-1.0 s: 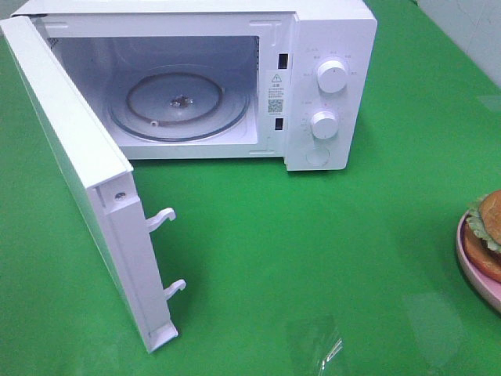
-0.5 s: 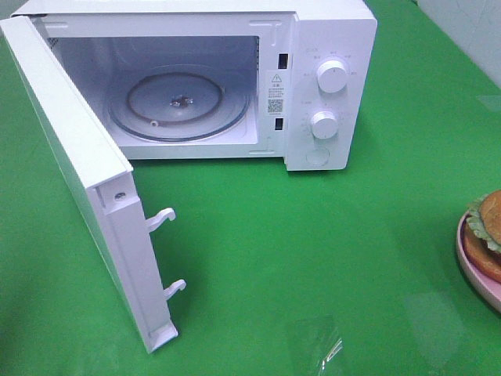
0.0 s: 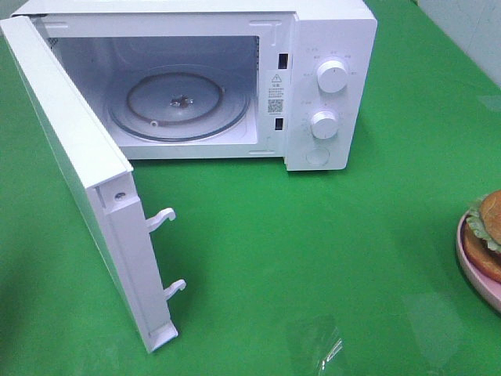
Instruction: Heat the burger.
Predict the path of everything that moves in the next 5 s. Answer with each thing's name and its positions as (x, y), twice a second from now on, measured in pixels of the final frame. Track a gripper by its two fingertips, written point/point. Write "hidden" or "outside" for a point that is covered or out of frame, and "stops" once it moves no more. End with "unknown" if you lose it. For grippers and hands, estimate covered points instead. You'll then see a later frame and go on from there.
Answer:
white microwave door: (86, 168) (86, 168) (86, 168) (125, 144) (154, 119) (164, 102) (164, 97) stops
black robot gripper: outside outside (23, 123)/(36, 159) (81, 125)/(93, 161) (133, 106)/(148, 138) (179, 86)/(196, 116) (205, 81)/(223, 111) (169, 103)/(188, 130) (115, 168)/(128, 205) (82, 207)/(92, 251) outside

